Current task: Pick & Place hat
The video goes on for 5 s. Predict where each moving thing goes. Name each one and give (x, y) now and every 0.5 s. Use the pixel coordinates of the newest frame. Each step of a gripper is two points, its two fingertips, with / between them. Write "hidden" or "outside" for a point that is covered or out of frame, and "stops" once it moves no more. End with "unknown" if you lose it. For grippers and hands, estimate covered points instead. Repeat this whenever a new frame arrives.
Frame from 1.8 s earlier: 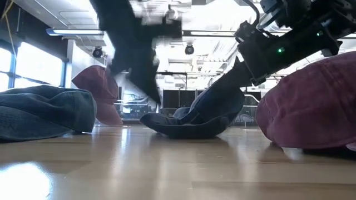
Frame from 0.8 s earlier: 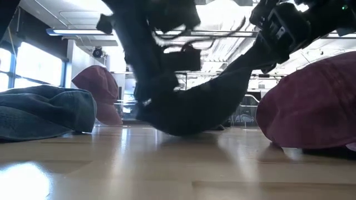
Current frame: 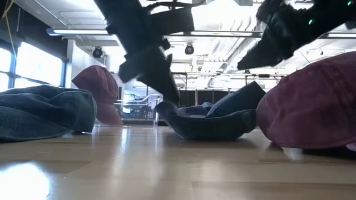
blue denim baseball cap: (214, 116) (214, 116) (214, 116) (215, 104) (248, 70) (270, 60) (280, 70) (288, 82) (290, 97) (291, 101) (291, 101)
maroon baseball cap: (318, 104) (318, 104) (321, 113) stops
robot's left gripper: (177, 100)/(177, 100) (152, 84)/(152, 84) (131, 120)/(131, 120) (131, 115)/(131, 115) (131, 115)/(131, 115) (136, 113)/(136, 113) (135, 116)/(135, 116) stops
robot's right gripper: (238, 64)/(238, 67) (240, 62)/(230, 63) (246, 133)/(229, 124) (231, 104)/(229, 104) (242, 31)/(242, 32) (278, 37)/(278, 37) (282, 48)/(283, 48) (271, 64)/(272, 64) (282, 77)/(283, 76) (284, 84)/(291, 80) (263, 55)/(269, 53)

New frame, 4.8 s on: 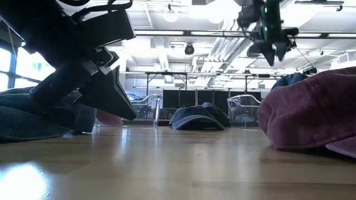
maroon baseball cap: (320, 112) (321, 112) (321, 113) (306, 109) (258, 93) (210, 77) (188, 87) (200, 109) (199, 108) (198, 106) (199, 110)
robot's left gripper: (135, 117)/(135, 117) (126, 122)/(126, 122) (128, 121)/(128, 121) (123, 123)/(123, 123) (109, 59)/(109, 59) (110, 55)/(110, 55) (106, 54)/(106, 54) (117, 58)/(117, 58) (197, 85)/(197, 85) (203, 140)/(203, 140) (208, 108)/(208, 108)
robot's right gripper: (274, 64)/(282, 59) (272, 55)/(271, 61) (278, 115)/(270, 120) (262, 115)/(261, 115) (219, 37)/(219, 37) (211, 18)/(211, 18) (206, 59)/(206, 59) (244, 73)/(233, 82) outside/(302, 30) outside/(310, 13) outside

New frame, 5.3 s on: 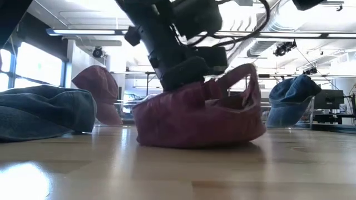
maroon baseball cap: (199, 113) (191, 111) (191, 111) (198, 112) (209, 102) (206, 85) (207, 77) (234, 54) (217, 77) (219, 91) (222, 92)
robot's left gripper: (204, 146)/(204, 146) (174, 96)/(174, 96) (120, 99)/(120, 99) (129, 95)/(129, 95) (175, 50)/(175, 50) (188, 74)/(188, 74) (187, 72)/(187, 72) (204, 34)/(204, 34) (189, 30)/(189, 30) (152, 38)/(154, 38) (165, 70)/(172, 59)
robot's right gripper: outside outside (220, 68)/(226, 77) (193, 107)/(200, 116) (188, 66)/(189, 67) (189, 20)/(189, 21) (194, 11)/(195, 11) outside (203, 24)/(203, 24) (204, 43)/(205, 44) (204, 45)/(204, 45)

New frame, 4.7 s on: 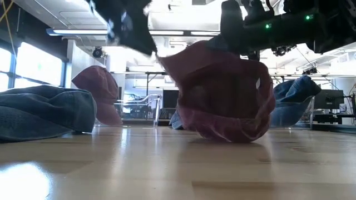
maroon baseball cap: (220, 92) (223, 92) (221, 88) (207, 81) (199, 75) (203, 66) (200, 69) (203, 71) (238, 37) (226, 83) (213, 108)
robot's left gripper: (151, 57)/(157, 55) (168, 69)/(175, 58) (171, 64)/(171, 64) (165, 49)/(165, 49) (164, 40)/(165, 40) (171, 27)/(171, 27) (173, 20)/(173, 20) (158, 36)/(158, 36) outside (173, 57)/(173, 56) (172, 56)/(175, 48)
robot's right gripper: (204, 44)/(204, 44) (204, 45)/(205, 45) (202, 40)/(204, 41) (220, 19)/(223, 18) (197, 66)/(197, 66) (201, 72)/(201, 72) (181, 67)/(181, 67) (182, 63)/(182, 63) outside outside (252, 8)/(244, 17)

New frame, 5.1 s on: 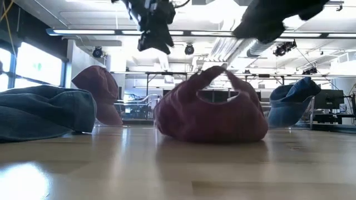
maroon baseball cap: (211, 110) (212, 112) (218, 114) (232, 116) (246, 118) (250, 120) (238, 122) (229, 122) (228, 120) (228, 120) (221, 118)
robot's left gripper: (168, 54)/(171, 47) (138, 70)/(139, 65) (139, 53)/(140, 51) (173, 34)/(169, 28) (176, 38)/(171, 31) (190, 35)/(181, 26) (223, 106)/(225, 109) (169, 78)/(167, 80) (226, 116)/(230, 118) (222, 134)/(226, 138) (209, 136)/(214, 140)
robot's right gripper: (244, 23)/(234, 34) (218, 63)/(208, 69) (233, 79)/(232, 79) (234, 29)/(234, 30) (230, 122)/(230, 122) (235, 81)/(237, 87) (262, 125)/(261, 125) (234, 94)/(233, 97) (292, 107)/(291, 109) (270, 113)/(275, 114) (255, 107)/(256, 107)

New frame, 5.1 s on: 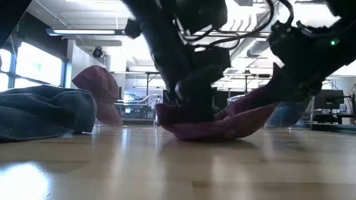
maroon baseball cap: (219, 117) (224, 118) (231, 116) (232, 113) (234, 110) (239, 109) (246, 110) (243, 112) (243, 113) stops
robot's left gripper: (208, 133)/(213, 136) (220, 134)/(226, 139) (239, 117)/(244, 118) (275, 128)/(279, 129) (202, 122)/(202, 126) (202, 99)/(204, 102) (276, 101)/(287, 103) (257, 123)/(264, 126) (201, 72)/(201, 76) (138, 97)/(129, 107) (223, 92)/(218, 98)
robot's right gripper: (253, 103)/(253, 103) (257, 107)/(257, 107) (261, 96)/(261, 96) (259, 91)/(259, 91) (263, 84)/(263, 85) (260, 83)/(261, 83) (254, 67)/(254, 68) (255, 70)/(255, 73) (265, 87)/(266, 90) (320, 63)/(286, 66) (306, 144)/(276, 129)

